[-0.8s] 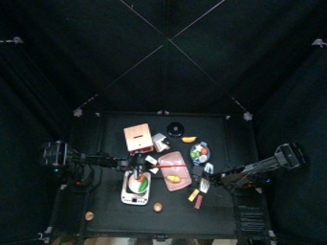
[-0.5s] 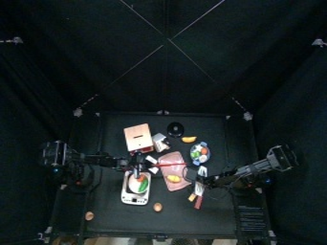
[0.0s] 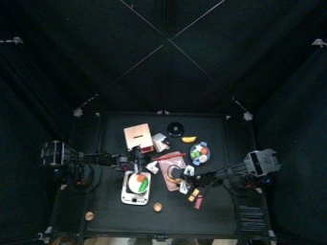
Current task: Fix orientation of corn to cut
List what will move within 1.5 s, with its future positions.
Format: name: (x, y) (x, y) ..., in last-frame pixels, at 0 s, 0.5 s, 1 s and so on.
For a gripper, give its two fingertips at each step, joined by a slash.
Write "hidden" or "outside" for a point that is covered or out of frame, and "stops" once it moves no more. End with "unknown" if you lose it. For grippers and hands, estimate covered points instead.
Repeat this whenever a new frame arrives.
right gripper: (177, 187)/(183, 169) (174, 183)/(180, 172) (174, 180)/(180, 173) (174, 178)/(182, 174)

